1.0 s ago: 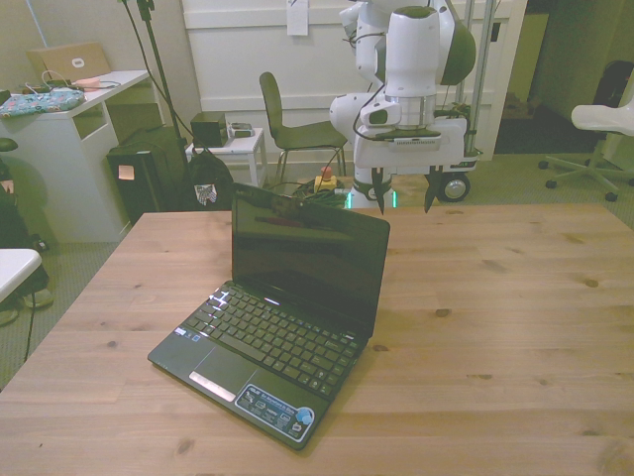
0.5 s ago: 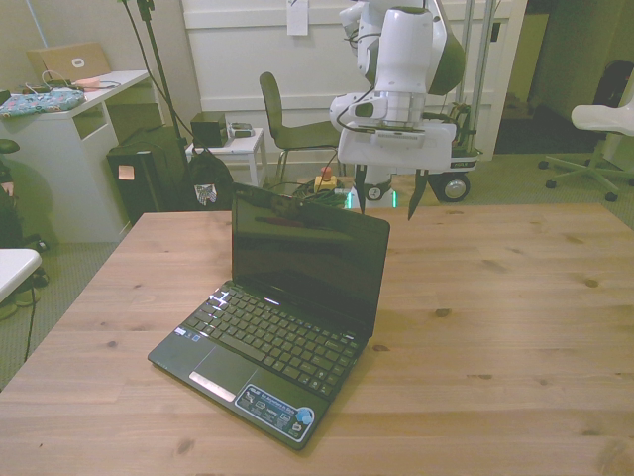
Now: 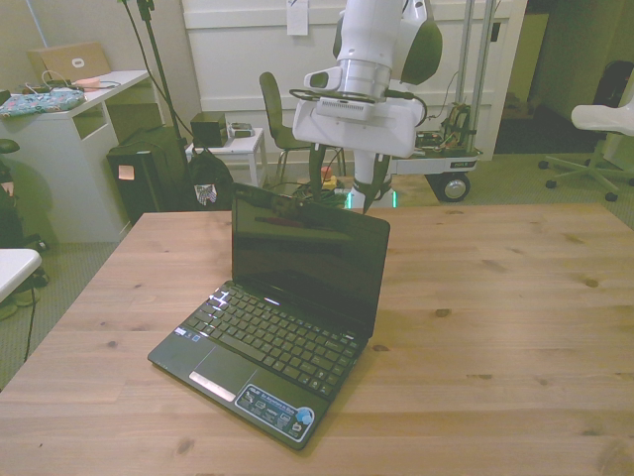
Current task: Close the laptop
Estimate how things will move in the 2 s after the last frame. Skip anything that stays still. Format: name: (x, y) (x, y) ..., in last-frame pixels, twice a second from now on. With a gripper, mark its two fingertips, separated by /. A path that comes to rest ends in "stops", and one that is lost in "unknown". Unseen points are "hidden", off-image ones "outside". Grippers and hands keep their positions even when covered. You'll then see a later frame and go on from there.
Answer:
robot gripper: (316, 205)/(364, 214) (307, 210)/(356, 219) (305, 209)/(335, 215) (305, 208)/(315, 210) (269, 213)/(275, 214)

